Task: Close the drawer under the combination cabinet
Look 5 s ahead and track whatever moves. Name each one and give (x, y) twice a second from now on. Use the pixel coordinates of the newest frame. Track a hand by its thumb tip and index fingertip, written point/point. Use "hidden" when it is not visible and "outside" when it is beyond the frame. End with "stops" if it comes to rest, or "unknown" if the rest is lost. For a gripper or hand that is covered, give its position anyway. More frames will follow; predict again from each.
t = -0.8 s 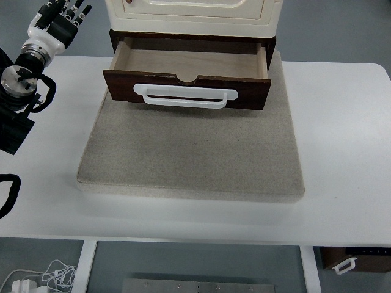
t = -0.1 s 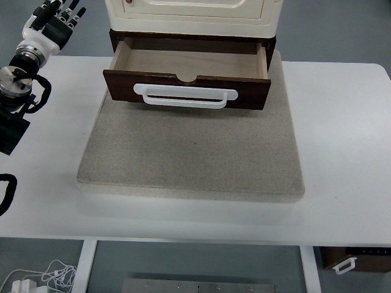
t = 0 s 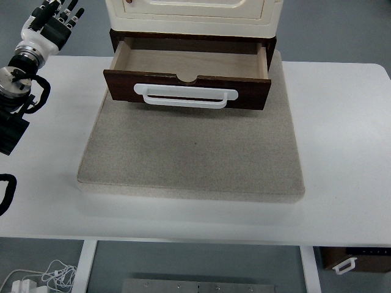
black and white robot hand: (57, 4)/(54, 0) (44, 0)/(41, 0) outside outside outside outside outside outside (220, 164)/(273, 102) (193, 198)/(236, 157) (189, 186)/(223, 151)

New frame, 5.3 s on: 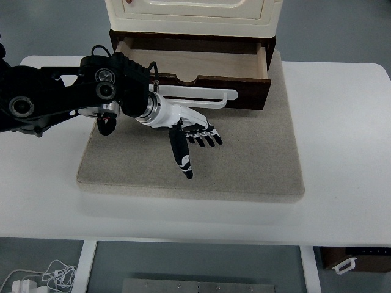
dark wooden drawer with white handle: (188, 74) (189, 71) (189, 65) (192, 60) (192, 57) stops
black and white robot hand: (190, 178)/(222, 143) (192, 162)/(221, 128) (198, 144)/(222, 110) (197, 129)/(219, 96) (190, 119)/(210, 87) (189, 119)/(209, 84) (243, 120)/(274, 80) (304, 78)/(349, 18) outside outside outside

